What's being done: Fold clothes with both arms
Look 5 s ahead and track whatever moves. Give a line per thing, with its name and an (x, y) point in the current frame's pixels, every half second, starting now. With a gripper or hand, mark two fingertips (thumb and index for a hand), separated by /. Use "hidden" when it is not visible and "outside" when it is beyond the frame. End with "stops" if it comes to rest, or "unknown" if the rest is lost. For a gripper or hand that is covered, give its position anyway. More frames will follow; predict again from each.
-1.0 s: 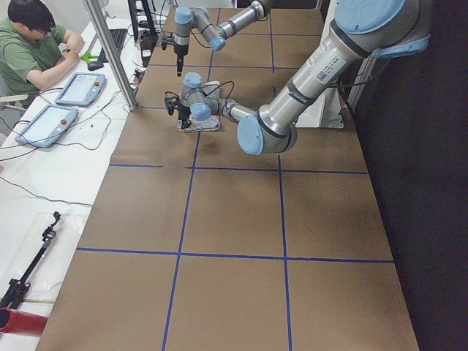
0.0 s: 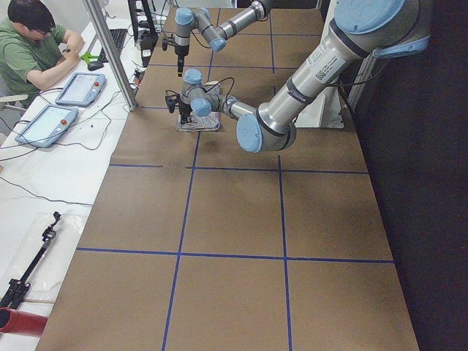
human hand on the left: (68, 51)/(76, 51) (68, 51)/(76, 51) (68, 51)/(76, 51) (68, 51)/(76, 51) (68, 51)/(76, 51) (76, 52)/(83, 53) (83, 53)/(89, 56) (86, 53)/(92, 56) (86, 53)/(92, 56) (81, 51)/(87, 54) (58, 38)/(64, 40)
human hand on the right: (63, 56)/(58, 62) (63, 56)/(58, 62) (63, 56)/(58, 62) (63, 56)/(58, 62) (63, 56)/(58, 62) (62, 57)/(58, 63) (62, 58)/(58, 64) (60, 59)/(56, 66) (57, 60)/(53, 67) (50, 57)/(48, 64) (37, 38)/(34, 43)
robot's left gripper: (183, 124)/(183, 124) (175, 124)/(175, 124) (172, 125)/(172, 125) (173, 127)/(170, 118) (174, 134)/(174, 119) (168, 154)/(173, 138) (158, 189)/(170, 172) (171, 218)/(186, 200) (177, 231)/(192, 211) (180, 242)/(194, 221) (182, 258)/(197, 235)
robot's right gripper: (180, 77)/(181, 67) (180, 77)/(181, 67) (181, 77)/(181, 68) (179, 74)/(180, 65) (184, 50)/(185, 44) (197, 23)/(196, 18) (211, 6)/(209, 1) outside outside outside outside

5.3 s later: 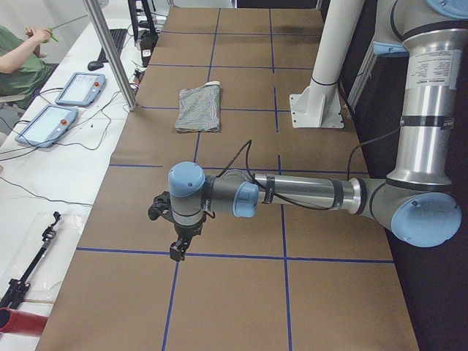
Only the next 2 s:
human hand on the left: (45, 31)/(52, 33) (42, 50)/(48, 53) (38, 68)/(43, 72) (35, 84)/(40, 89) (35, 84)/(40, 89)

